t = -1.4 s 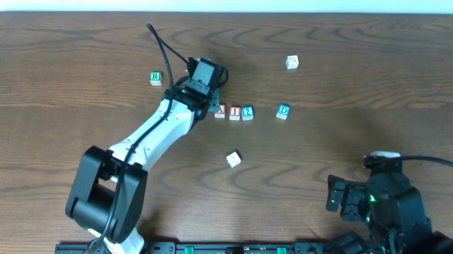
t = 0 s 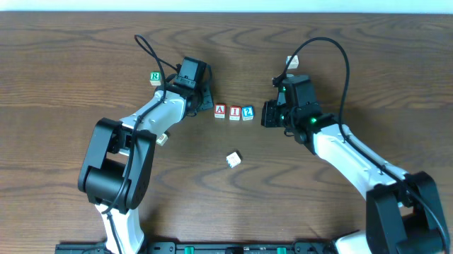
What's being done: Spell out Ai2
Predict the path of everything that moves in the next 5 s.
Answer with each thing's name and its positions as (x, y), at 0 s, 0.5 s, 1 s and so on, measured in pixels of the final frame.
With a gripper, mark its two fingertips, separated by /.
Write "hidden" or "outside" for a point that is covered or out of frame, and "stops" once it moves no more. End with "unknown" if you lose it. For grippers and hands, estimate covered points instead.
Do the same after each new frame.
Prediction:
robot's left gripper: (209, 95)/(209, 95) (215, 98)/(215, 98) (220, 101)/(220, 101) (222, 104)/(222, 104) (224, 105)/(224, 105) (224, 106)/(225, 106) (199, 83)/(199, 83) (152, 70)/(193, 67) (140, 73)/(183, 71) (107, 101)/(154, 101) (86, 160)/(127, 153)
robot's right gripper: (264, 109)/(264, 109) (258, 115)/(258, 115) (256, 113)/(256, 113) (255, 112)/(255, 112) (254, 113)/(254, 113) (254, 113)/(254, 113) (274, 101)/(274, 101) (288, 91)/(327, 84) (303, 104)/(346, 95) (302, 122)/(343, 114) (302, 127)/(343, 119)

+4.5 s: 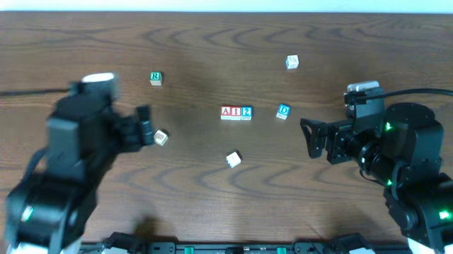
robot's left gripper: (107, 101)/(154, 101) (86, 160)/(127, 153) (107, 171)/(143, 167) (113, 173)/(149, 171) stops
robot's right gripper: (302, 122)/(343, 114) (302, 127)/(343, 119) (302, 127)/(343, 119) (302, 127)/(343, 119) (302, 127)/(343, 119) (308, 129)/(350, 118) (319, 177)/(360, 162) (304, 192)/(338, 176) stops

